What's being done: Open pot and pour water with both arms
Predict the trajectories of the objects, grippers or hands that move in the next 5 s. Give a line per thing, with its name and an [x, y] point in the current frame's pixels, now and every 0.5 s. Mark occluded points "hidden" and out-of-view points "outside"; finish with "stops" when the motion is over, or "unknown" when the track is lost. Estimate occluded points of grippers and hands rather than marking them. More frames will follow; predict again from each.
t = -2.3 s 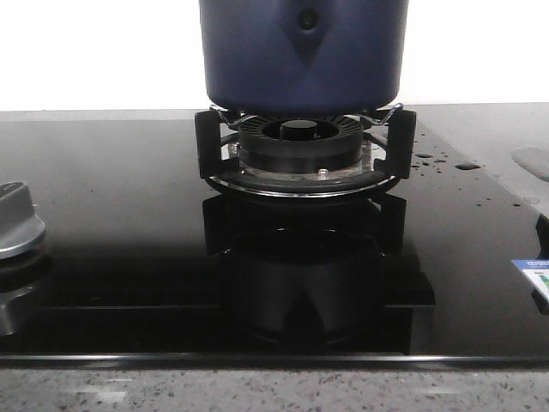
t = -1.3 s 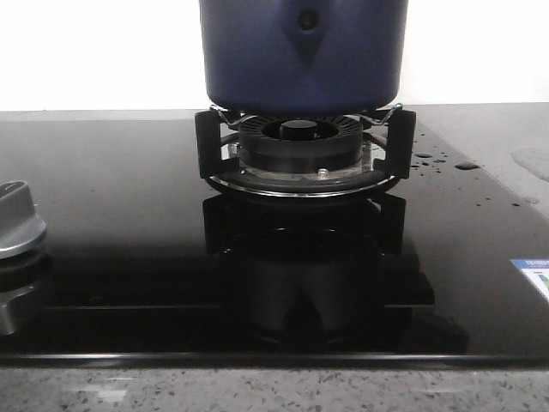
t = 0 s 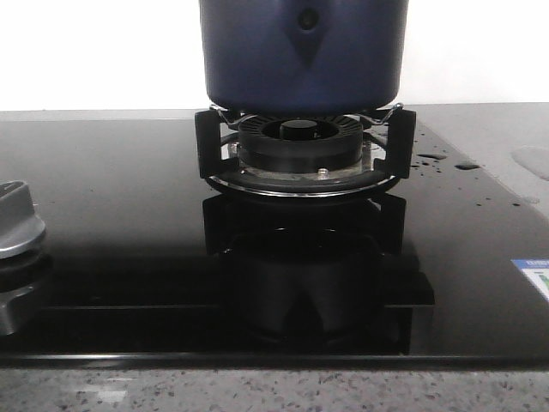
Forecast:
light blue cup: hidden hidden hidden hidden hidden hidden [546, 51] [547, 102] [547, 148] stops

